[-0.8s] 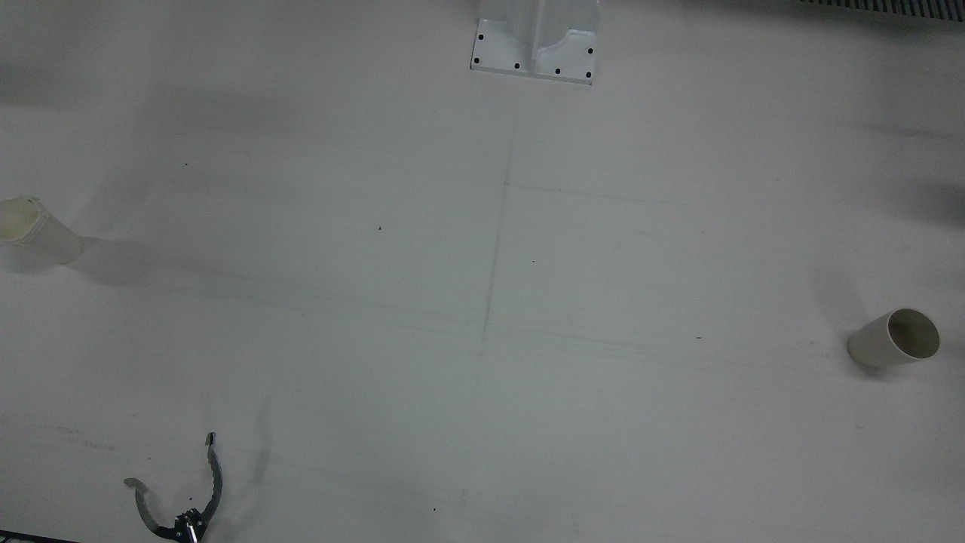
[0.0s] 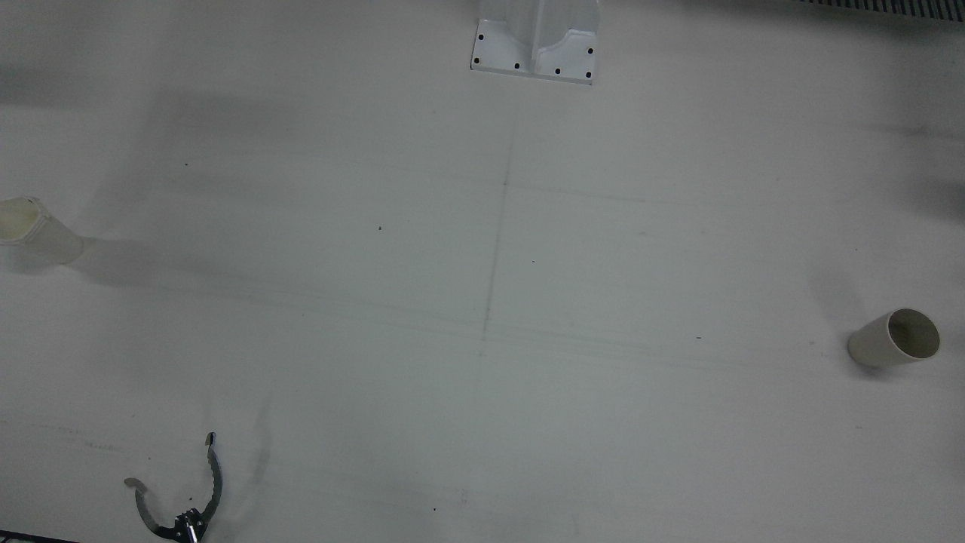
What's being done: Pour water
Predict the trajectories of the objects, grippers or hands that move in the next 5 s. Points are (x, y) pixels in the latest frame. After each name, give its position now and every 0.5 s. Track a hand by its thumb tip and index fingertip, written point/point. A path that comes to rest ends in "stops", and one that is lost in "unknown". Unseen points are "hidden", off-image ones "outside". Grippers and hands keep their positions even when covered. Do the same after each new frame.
right robot hand: outside outside outside outside outside (884, 288)/(900, 402) (876, 297)/(894, 382) (868, 305)/(890, 363) (862, 304)/(894, 359) (859, 300)/(897, 355) (859, 294)/(900, 350)

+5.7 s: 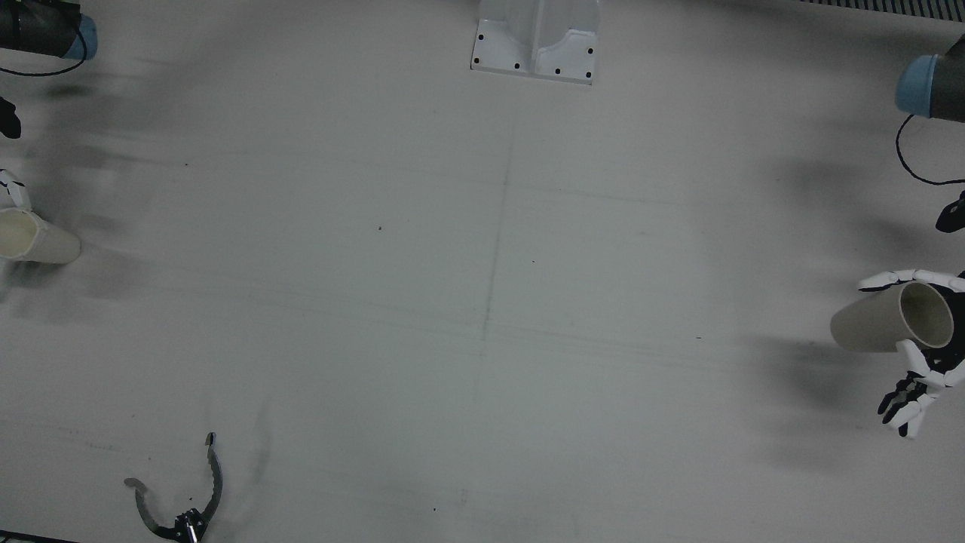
beige cylindrical cup: (893, 318) (892, 319) (869, 320) (735, 318) (632, 296) (529, 275) (529, 269) (537, 265) (605, 278) (770, 320) (881, 342)
translucent measuring cup: (30, 237) (26, 238) (19, 240) (2, 232) (6, 161) (9, 90) (121, 124) (241, 167) (315, 193) hidden hidden
left robot hand: (26, 207)/(2, 261) (45, 206)/(34, 259) (54, 209)/(52, 257) (15, 228)/(2, 253) outside outside outside outside (280, 152)/(362, 276) outside outside
right robot hand: (859, 285)/(903, 342) (859, 287)/(902, 344) (838, 288)/(875, 346) (710, 282)/(726, 341) (610, 261)/(613, 317) (511, 240)/(500, 293) (509, 233)/(498, 288) (515, 228)/(504, 284) (581, 240)/(580, 299) (742, 281)/(767, 344) (852, 306)/(892, 366)

